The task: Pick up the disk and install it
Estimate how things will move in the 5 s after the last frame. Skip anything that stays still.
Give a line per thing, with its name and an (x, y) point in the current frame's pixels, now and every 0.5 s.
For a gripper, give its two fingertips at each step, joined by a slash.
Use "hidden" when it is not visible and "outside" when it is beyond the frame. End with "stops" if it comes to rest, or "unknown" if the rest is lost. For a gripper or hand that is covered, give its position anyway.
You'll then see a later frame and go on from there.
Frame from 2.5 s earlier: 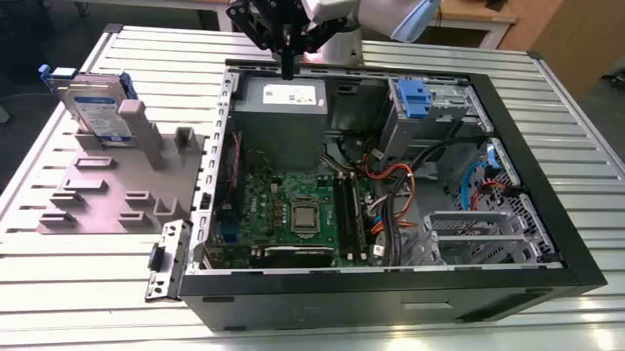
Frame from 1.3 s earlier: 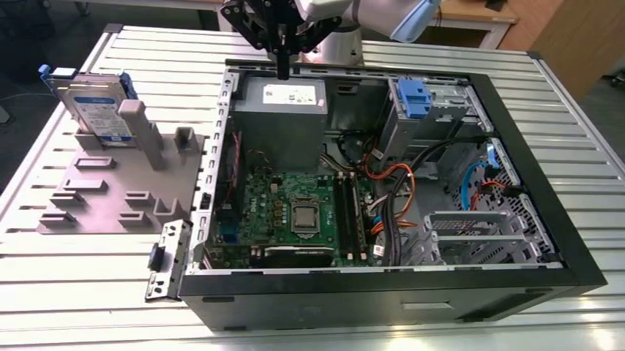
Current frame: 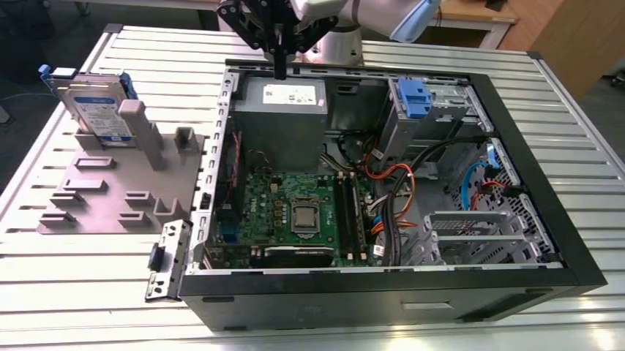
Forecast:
gripper: (281, 75)/(280, 75) (278, 75)/(278, 75) (277, 75)/(276, 75) (269, 76)/(269, 76) (268, 76)/(268, 76) (268, 76)/(268, 76) (268, 76)/(267, 76) (265, 75)/(265, 75) (260, 75)/(260, 75) (257, 75)/(257, 75) (255, 75)/(255, 75)

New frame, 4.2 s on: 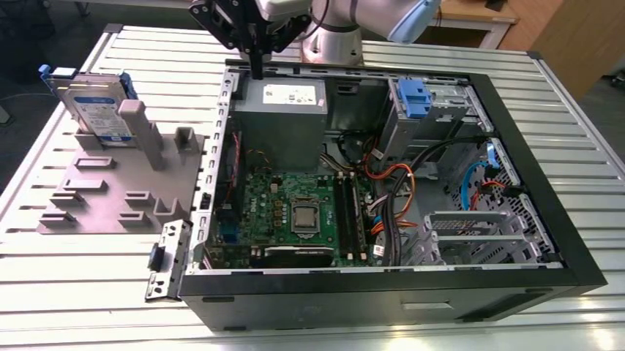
gripper: (259, 75)/(258, 75) (256, 75)/(256, 75) (255, 75)/(254, 75) (253, 75)/(253, 75) (253, 75)/(253, 75) (252, 75)/(251, 75) (250, 75)/(250, 75) (250, 76)/(250, 76) (246, 78)/(246, 78) stops

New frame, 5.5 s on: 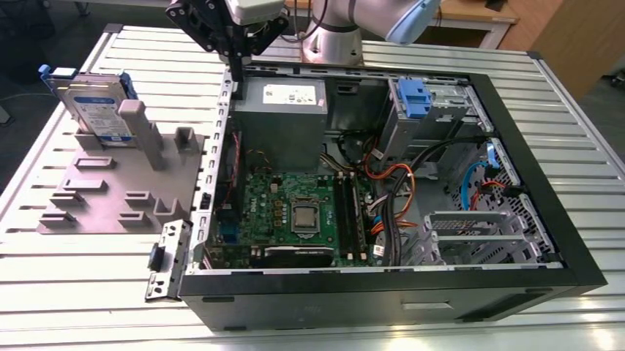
gripper: (241, 77)/(241, 77) (239, 78)/(239, 78) (237, 78)/(237, 77) (234, 77)/(234, 77) (233, 77)/(232, 77) (231, 77)/(231, 77) (231, 77)/(230, 77) stops

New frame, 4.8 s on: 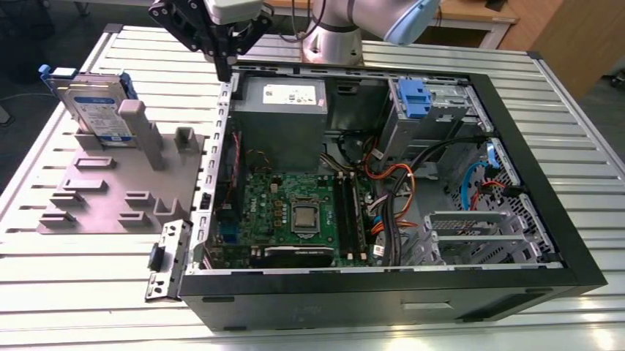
gripper: (226, 77)/(226, 77) (226, 77)/(225, 77) (216, 77)/(215, 77) (215, 77)/(215, 77) (212, 77)/(211, 77) (208, 76)/(207, 76) (206, 76)/(205, 76) (203, 76)/(203, 76) stops

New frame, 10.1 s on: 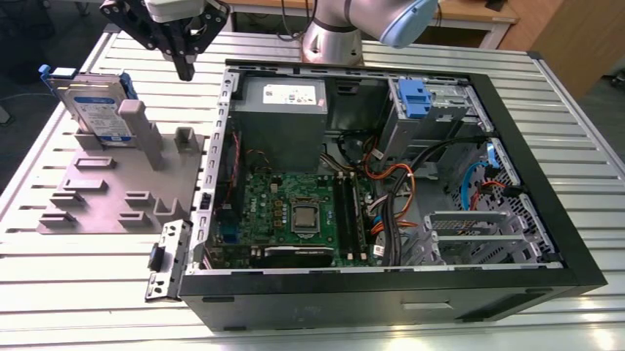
gripper: (188, 76)/(188, 76) (187, 76)/(186, 76) (184, 76)/(183, 76) (182, 76)/(182, 76) (181, 76)/(181, 76) (181, 76)/(180, 76) (180, 76)/(179, 76) (179, 76)/(178, 76) stops

